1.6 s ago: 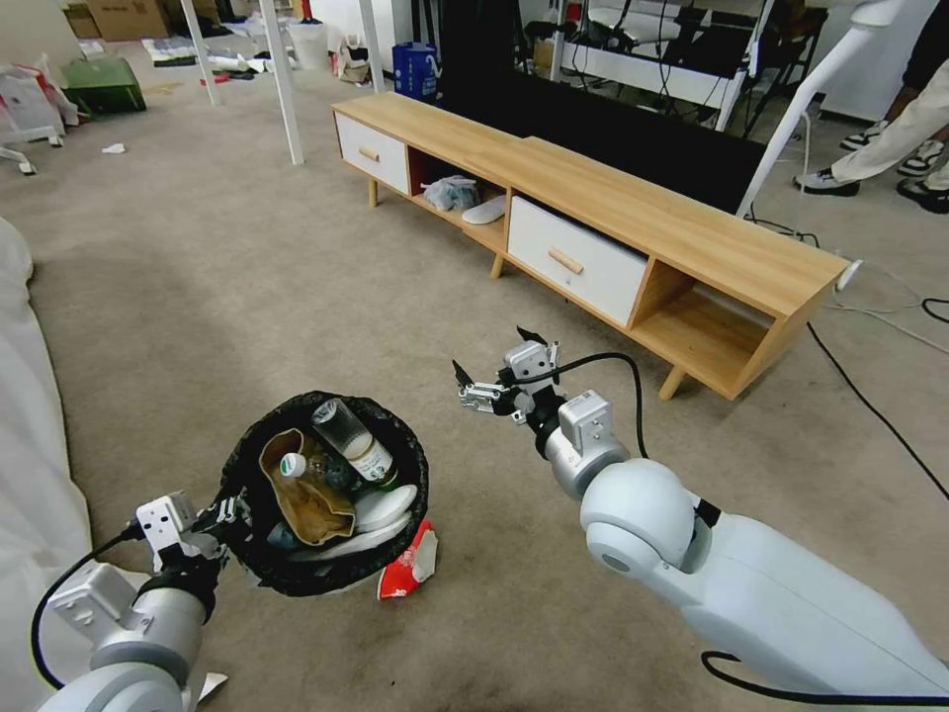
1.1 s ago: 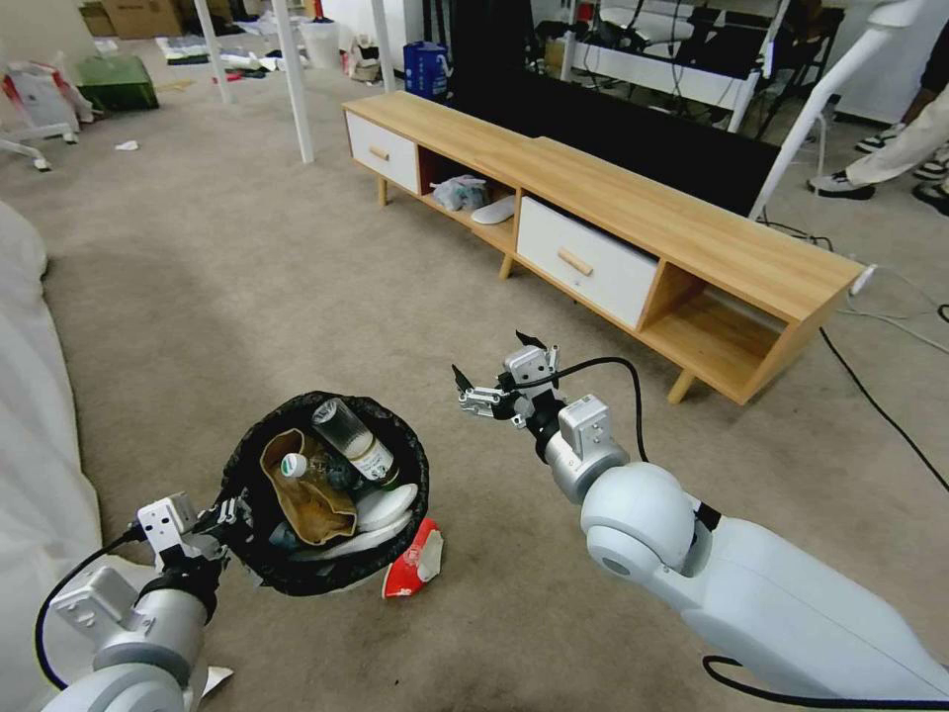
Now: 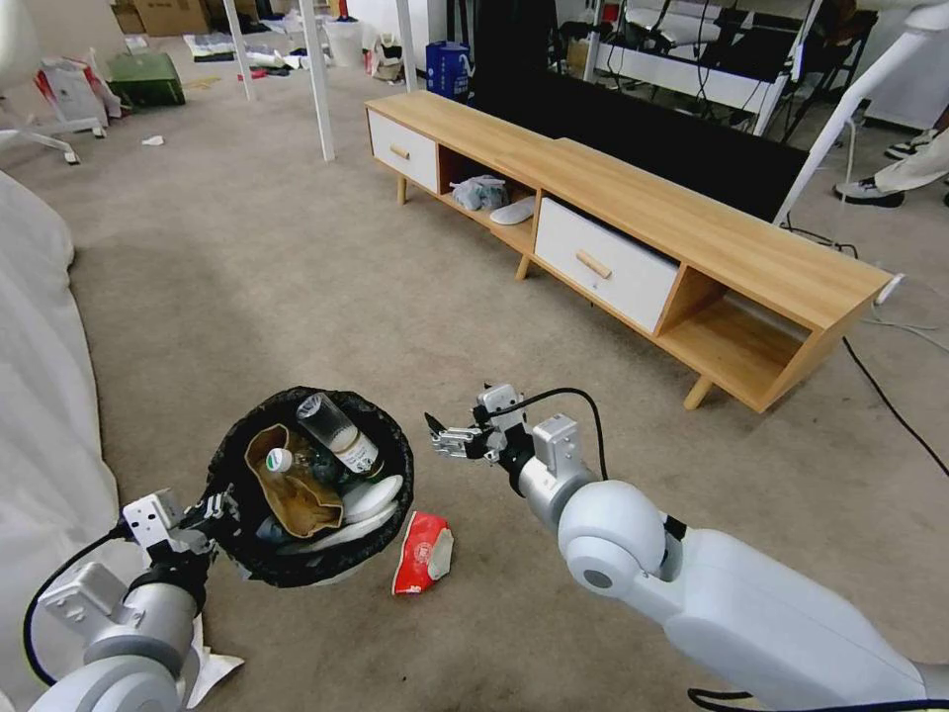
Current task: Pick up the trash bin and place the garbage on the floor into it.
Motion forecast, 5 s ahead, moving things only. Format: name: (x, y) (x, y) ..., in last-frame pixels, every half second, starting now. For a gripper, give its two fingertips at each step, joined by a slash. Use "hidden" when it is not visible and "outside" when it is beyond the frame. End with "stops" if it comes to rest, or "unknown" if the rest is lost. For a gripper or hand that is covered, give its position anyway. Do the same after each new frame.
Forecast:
trash bin with black liner: (310, 488) (309, 488) (302, 484) (288, 476) (285, 475) (284, 474) (289, 473) (287, 474) (289, 477) (292, 480) (296, 485)
robot's left gripper: (229, 477)/(230, 477) (231, 476)/(231, 476) (216, 472)/(217, 472) (207, 467)/(207, 467) (203, 466)/(204, 466) (201, 466)/(202, 466) (207, 465)/(207, 465) (206, 465)/(206, 465) (211, 468)/(211, 468) (213, 470)/(213, 469) (221, 473)/(221, 473)
robot's right gripper: (493, 388)/(432, 414) (490, 384)/(429, 410) (490, 401)/(430, 426) (488, 408)/(429, 431) (486, 422)/(429, 443) (478, 473)/(422, 485) (434, 516)/(375, 520) (457, 526)/(402, 526) (467, 529)/(414, 525) (480, 537)/(430, 529) (487, 536)/(438, 529)

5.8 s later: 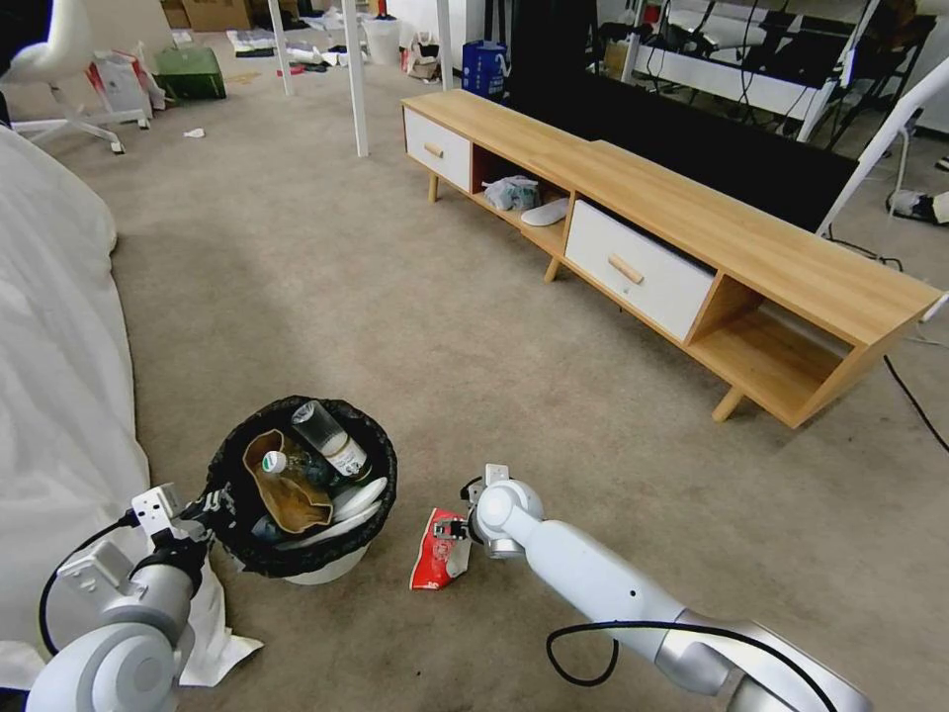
trash bin with black liner: (301, 489) (301, 491) (304, 491) (312, 493) (327, 495) (335, 494) (342, 490) (375, 510) (414, 525) (445, 527) (450, 524)
red paper bag: (440, 550) (440, 550) (443, 551) (454, 551) (463, 539) (478, 492) (518, 459) (522, 409) (508, 383) (476, 400) (461, 427)
robot's left gripper: (227, 477)/(228, 477) (228, 478)/(228, 478) (230, 479)/(230, 479) (238, 479)/(238, 479) (258, 479)/(258, 479) (265, 476)/(265, 476) (264, 466)/(264, 466) (294, 480)/(294, 480) (354, 496)/(355, 496) (378, 492)/(378, 492) (379, 487)/(379, 487)
robot's right gripper: (487, 538)/(439, 533) (484, 537)/(441, 533) (471, 537)/(453, 535) (470, 538)/(469, 538) (474, 527)/(474, 527) (481, 476)/(480, 476) (537, 442)/(537, 442) (541, 393)/(540, 393) (526, 354)/(525, 354) (492, 376)/(491, 377) (477, 405)/(477, 405)

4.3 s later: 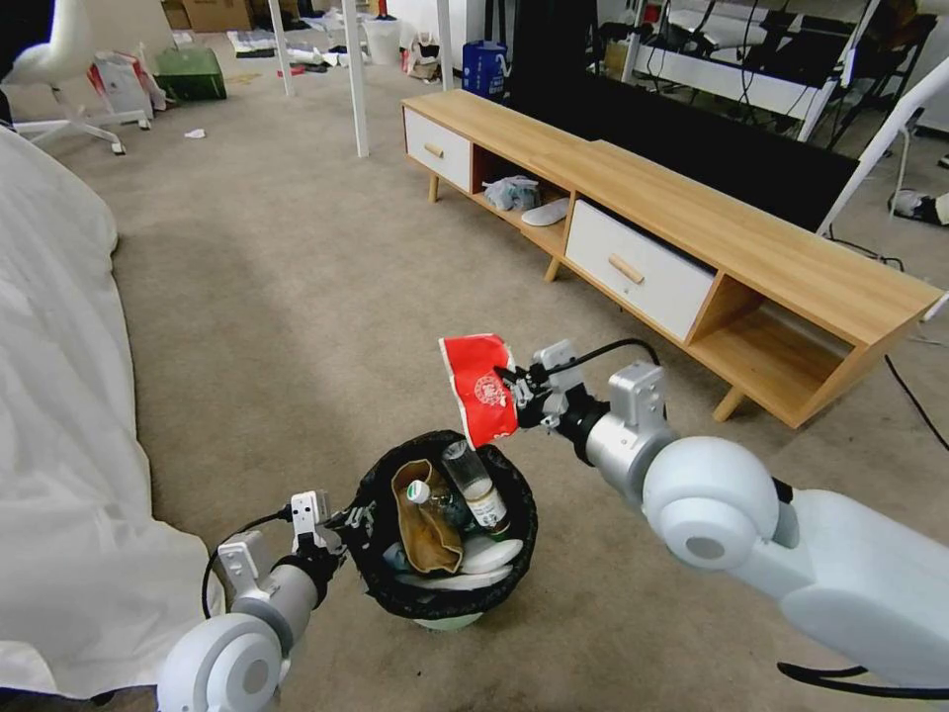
red paper bag: (482, 389) (467, 416) (454, 437) (448, 437) (443, 436) (433, 450) (431, 470) (434, 477) (437, 479) (439, 481) (444, 475)
robot's left gripper: (373, 496)/(374, 496) (378, 487)/(378, 487) (381, 487)/(381, 487) (382, 486)/(382, 486) (367, 498)/(367, 498) (367, 499)/(367, 499) (365, 497)/(365, 497) (361, 485)/(361, 485) (351, 482)/(351, 482) (359, 485)/(359, 485) (359, 485)/(359, 485)
robot's right gripper: (504, 364)/(504, 364) (483, 393)/(483, 393) (473, 416)/(472, 416) (464, 434)/(464, 434) (456, 413)/(456, 413) (449, 432)/(449, 432) (444, 452)/(444, 452) (454, 458)/(454, 458) (460, 460)/(460, 460) (454, 454)/(445, 462) (469, 444)/(431, 477)

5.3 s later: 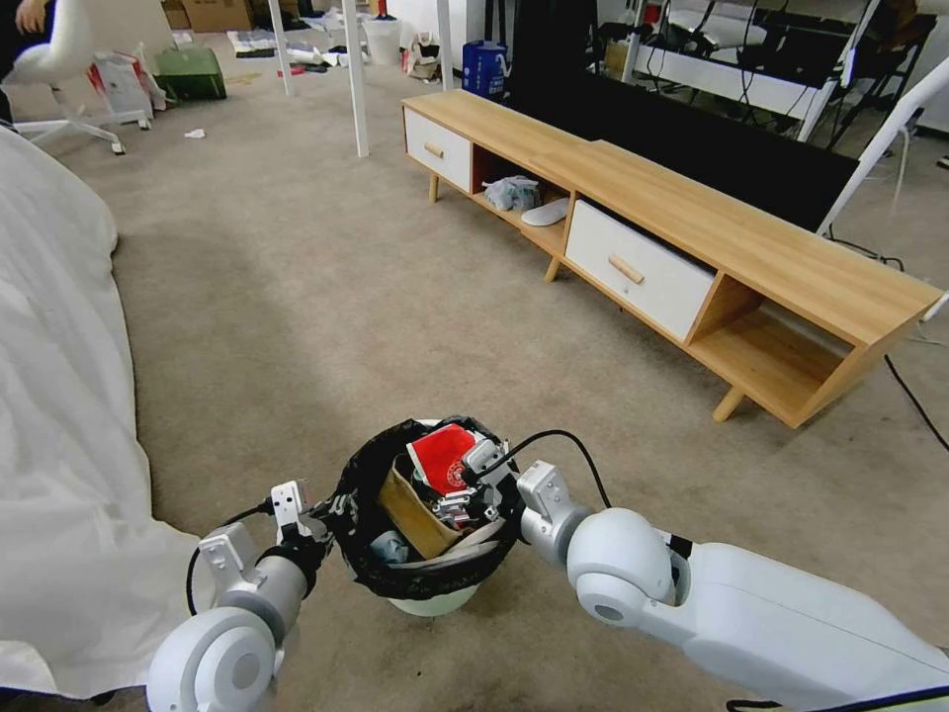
robot's right gripper: (475, 441)/(425, 484) (482, 436)/(431, 479) (481, 432)/(429, 476) (466, 436)/(415, 482) (465, 438)/(414, 484) (468, 434)/(417, 480) (468, 436)/(416, 483) (459, 445)/(408, 493) stops

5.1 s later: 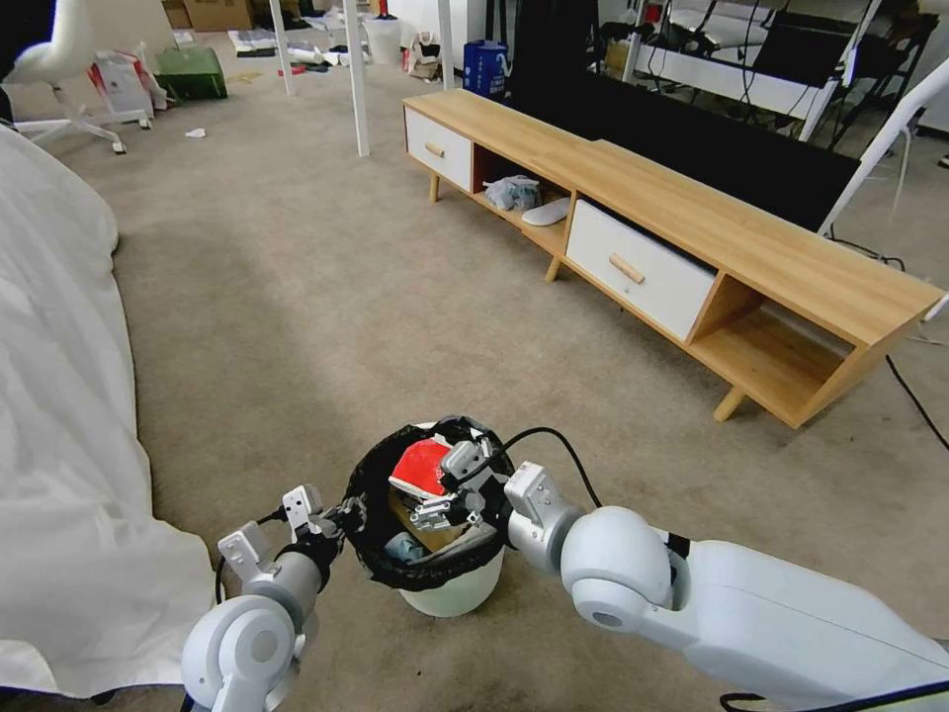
trash bin with black liner: (433, 515) (433, 516) (433, 518) (434, 521) (439, 526) (449, 522) (469, 526) (489, 533) (490, 531) (488, 528) (484, 526)
red paper bag: (434, 478) (434, 475) (438, 477) (443, 480) (448, 484) (459, 485) (481, 492) (502, 503) stops
robot's left gripper: (365, 491)/(366, 491) (366, 491)/(366, 491) (365, 492)/(365, 492) (367, 493)/(367, 493) (372, 492)/(372, 492) (378, 486)/(378, 486) (400, 485)/(401, 485) (421, 491)/(422, 491) (422, 488)/(422, 488) (418, 486)/(418, 486) (413, 483)/(414, 483)
robot's right gripper: (456, 451)/(405, 501) (464, 440)/(412, 491) (481, 413)/(428, 462) (539, 364)/(480, 410) (630, 348)/(564, 386) (721, 331)/(644, 365) (847, 345)/(746, 377) (934, 366)/(810, 392) outside/(854, 410) outside/(842, 431) outside/(818, 442)

